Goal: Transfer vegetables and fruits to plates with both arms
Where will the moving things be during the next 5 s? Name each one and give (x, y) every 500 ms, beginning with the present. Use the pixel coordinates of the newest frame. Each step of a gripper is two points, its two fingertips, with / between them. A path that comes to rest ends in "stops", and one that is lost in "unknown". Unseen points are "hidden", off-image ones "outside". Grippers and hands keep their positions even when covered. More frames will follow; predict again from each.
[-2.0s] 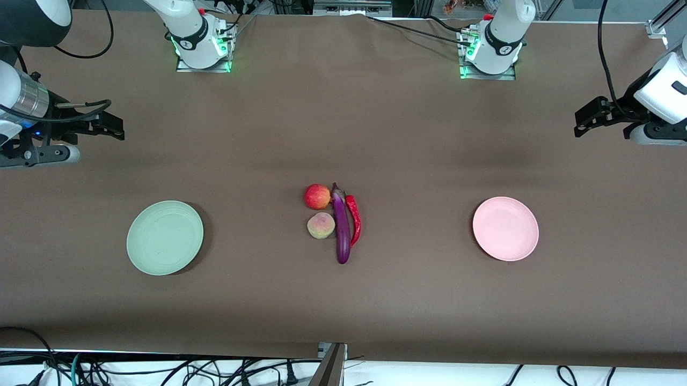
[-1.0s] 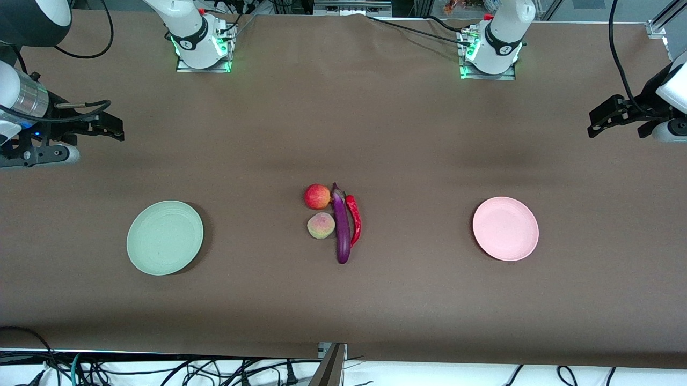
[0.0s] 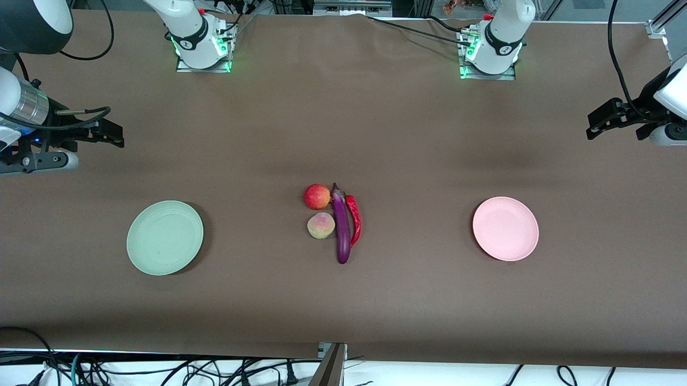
robot's left gripper: (588, 136)/(634, 136) (588, 136)/(634, 136) (588, 136)/(634, 136) (588, 136)/(634, 136) (588, 136)/(634, 136) (587, 138)/(632, 138) (581, 138)/(625, 139) (515, 157)/(551, 155) (404, 194)/(434, 188) (371, 216)/(397, 207) (361, 225)/(386, 215)
robot's right gripper: (78, 147)/(120, 143) (80, 153)/(122, 149) (80, 154)/(122, 149) (81, 154)/(123, 150) (84, 156)/(126, 151) (95, 165)/(134, 161) (135, 185)/(168, 181) (219, 206)/(250, 207) (284, 205)/(313, 208) (298, 207)/(326, 211) (302, 203)/(328, 206)

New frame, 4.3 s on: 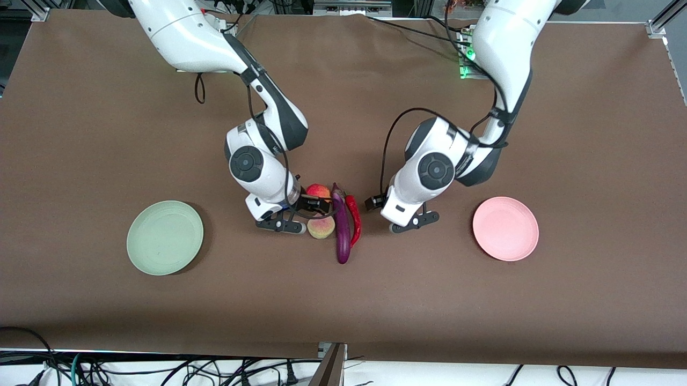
red pomegranate: (318, 196) (318, 196) (318, 196) (318, 196) (278, 202) (204, 216) (146, 226) (142, 235) (142, 241) (142, 242) hidden
red chili pepper: (354, 219) (354, 219) (354, 219) (354, 219) (357, 220) (361, 223) (383, 233) (451, 239) (496, 239) (507, 231) (511, 231)
robot's left gripper: (373, 206)/(400, 197) (369, 225)/(394, 215) (349, 220)/(374, 210) (350, 221)/(374, 211) (352, 219)/(369, 212) (357, 218)/(362, 216) (379, 228)/(385, 227) (451, 241)/(457, 241) (501, 235)/(507, 236) (505, 227)/(510, 229) (513, 229)/(521, 231)
robot's right gripper: (294, 208)/(322, 212) (300, 206)/(327, 209) (301, 199)/(328, 202) (302, 197)/(326, 200) (266, 204)/(292, 206) (187, 224)/(213, 221) (134, 230)/(161, 225) (128, 240)/(155, 235) (132, 245)/(159, 240) (129, 248)/(159, 242) (152, 246)/(182, 238)

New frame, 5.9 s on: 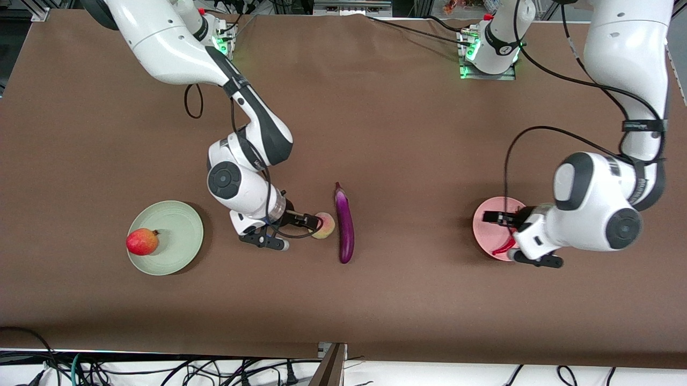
pale peach: (321, 225) (321, 225) (314, 227) (279, 233) (210, 237) (183, 238) stops
purple eggplant: (345, 224) (345, 224) (345, 224) (345, 224) (345, 224) (345, 224) (348, 225) (354, 226) (360, 227) (394, 226) (460, 222)
robot's left gripper: (483, 217)/(512, 222) (410, 208)/(440, 208) (373, 199)/(403, 196) (365, 199)/(391, 196) (334, 207)/(357, 204) (336, 213)/(359, 209) (337, 218)/(355, 214) (337, 220)/(352, 217) (341, 223)/(351, 221) (380, 220)/(390, 219) (462, 216)/(472, 218)
robot's right gripper: (285, 221)/(312, 227) (301, 222)/(327, 227) (308, 224)/(332, 228) (267, 232)/(291, 237) (189, 239)/(215, 239) (164, 239)/(190, 238) (169, 238)/(194, 236) (135, 241)/(168, 238) (103, 210)/(140, 206) (89, 171)/(129, 166) (72, 149)/(114, 145)

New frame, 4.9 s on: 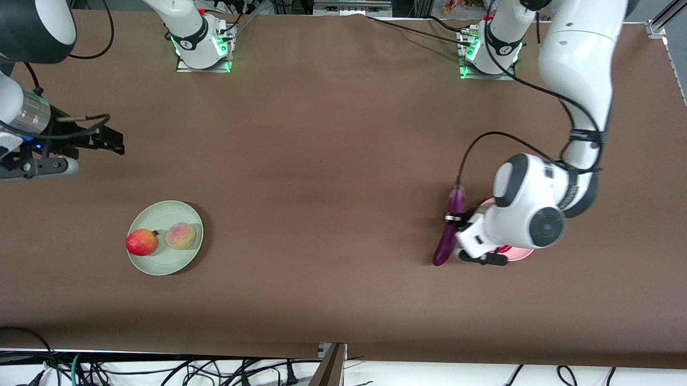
purple eggplant: (450, 224) (491, 216) (500, 218) (503, 221) (505, 222) (505, 223) (510, 226) stops
robot's left gripper: (447, 219)/(457, 220) (490, 209)/(499, 212) (499, 212)/(508, 216) (501, 216)/(510, 220) (504, 217)/(512, 221) (501, 215)/(516, 222) (501, 215)/(519, 223) (503, 216)/(528, 227) (529, 200)/(558, 214) (565, 151)/(605, 162) (568, 126)/(612, 131)
robot's right gripper: (79, 155)/(120, 151) (63, 141)/(106, 138) (63, 145)/(106, 141) (63, 146)/(106, 142) stops

